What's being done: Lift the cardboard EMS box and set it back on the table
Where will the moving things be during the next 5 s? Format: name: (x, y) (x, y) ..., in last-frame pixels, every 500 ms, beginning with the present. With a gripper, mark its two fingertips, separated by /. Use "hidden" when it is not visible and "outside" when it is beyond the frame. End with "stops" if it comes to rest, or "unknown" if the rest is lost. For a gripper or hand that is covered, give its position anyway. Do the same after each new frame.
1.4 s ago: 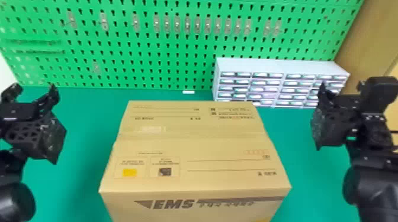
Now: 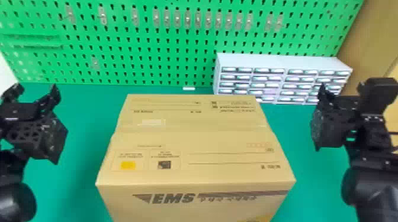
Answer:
cardboard EMS box: (195, 162) (196, 158) (196, 153) (196, 151) (196, 151) (196, 151) (196, 151) (186, 150) (183, 144) (182, 138) (181, 131)
left gripper: (19, 85)/(55, 86) (20, 85)/(55, 86) (20, 86)/(55, 86) (16, 87)/(52, 86) (19, 92)/(54, 91) (30, 89)/(65, 90) (55, 81)/(89, 85) (65, 80)/(98, 84) (63, 73)/(97, 77) (58, 65)/(93, 69) (53, 57)/(90, 61)
right gripper: (323, 84)/(361, 84) (322, 84)/(360, 84) (321, 84)/(359, 84) (322, 83)/(359, 84) (319, 90)/(354, 91) (310, 96)/(344, 96) (285, 96)/(317, 96) (269, 95)/(300, 95) (267, 88)/(299, 87) (269, 79)/(301, 78) (270, 71)/(303, 69)

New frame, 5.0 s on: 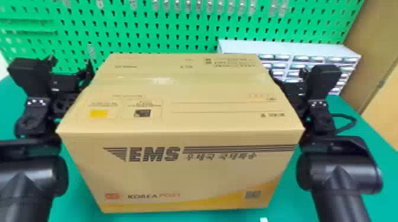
cardboard EMS box: (181, 131) (179, 130) (178, 128) (178, 129) (178, 131) (178, 138) (180, 145) (182, 151) stops
left gripper: (53, 57)/(90, 61) (49, 54)/(87, 57) (47, 52)/(85, 55) (46, 52)/(84, 54) (47, 55)/(85, 57) (50, 65)/(87, 67) (54, 80)/(89, 81) (54, 92)/(88, 92) (19, 93)/(59, 93) (9, 90)/(50, 90) (10, 90)/(51, 89)
right gripper: (270, 71)/(303, 69) (269, 68)/(302, 68) (268, 67)/(301, 66) (268, 67)/(300, 66) (267, 69)/(299, 68) (266, 78)/(298, 76) (265, 90)/(296, 88) (268, 99)/(298, 97) (301, 97)/(334, 97) (324, 98)/(360, 98) (322, 96)/(358, 96)

